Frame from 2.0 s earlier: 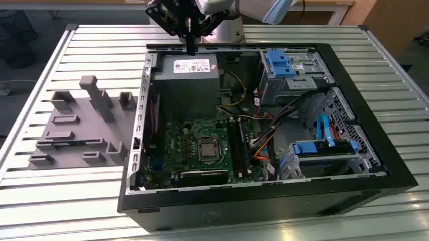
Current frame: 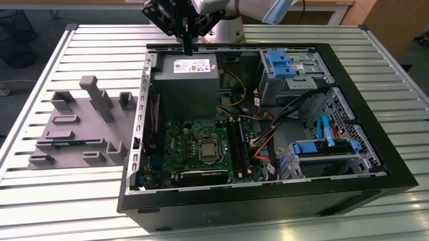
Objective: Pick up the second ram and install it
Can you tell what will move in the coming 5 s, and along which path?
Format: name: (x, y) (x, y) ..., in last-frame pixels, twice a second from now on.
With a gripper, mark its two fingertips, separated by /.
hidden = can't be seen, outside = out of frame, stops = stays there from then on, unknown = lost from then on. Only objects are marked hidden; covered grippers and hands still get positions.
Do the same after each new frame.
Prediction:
gripper: (189, 61)/(189, 61) (189, 61)/(188, 61) (188, 61)/(188, 61) (187, 61)/(187, 61) (187, 61)/(186, 61) (186, 61)/(186, 61) (185, 61)/(185, 61) (184, 61)/(184, 61) (183, 61)/(183, 61) (181, 61)/(181, 61) (179, 61)/(179, 61)

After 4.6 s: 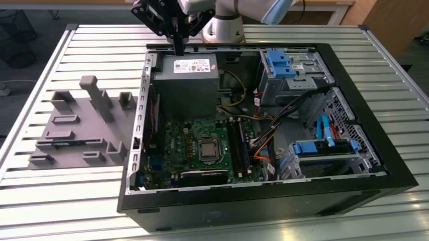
gripper: (181, 61)/(180, 61) (179, 61)/(178, 61) (177, 62)/(176, 62) (175, 62)/(175, 62) (173, 62)/(173, 62) (172, 62)/(171, 62) (170, 62)/(169, 62) (168, 62)/(168, 62) stops

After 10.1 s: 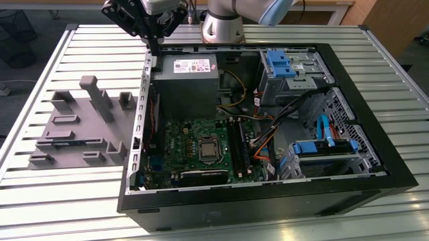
gripper: (158, 62)/(158, 62) (158, 62)/(158, 62) (157, 62)/(157, 62) (154, 62)/(154, 62) (151, 62)/(150, 62) (149, 62)/(149, 62) (148, 62)/(148, 62) stops

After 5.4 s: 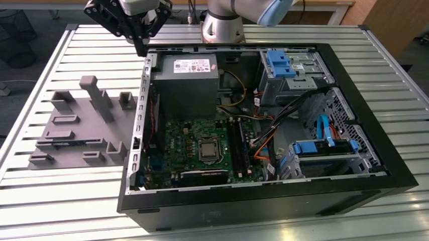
gripper: (145, 63)/(144, 63) (144, 63)/(143, 63) (143, 63)/(142, 63) (142, 63)/(142, 63) (141, 63)/(141, 63) (140, 63)/(140, 63) (140, 63)/(140, 63) (139, 63)/(139, 63) (135, 64)/(135, 64) (131, 66)/(131, 66) (127, 66)/(127, 66)

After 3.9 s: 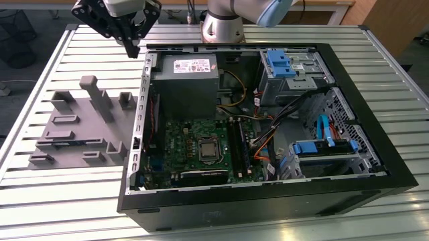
gripper: (136, 64)/(136, 64) (132, 65)/(132, 65) (128, 66)/(128, 66) (125, 67)/(125, 67) (125, 67)/(125, 67) (125, 67)/(124, 67) (123, 67)/(123, 67) (113, 67)/(113, 67) (100, 68)/(100, 68) (89, 68)/(88, 68) (81, 68)/(81, 68)

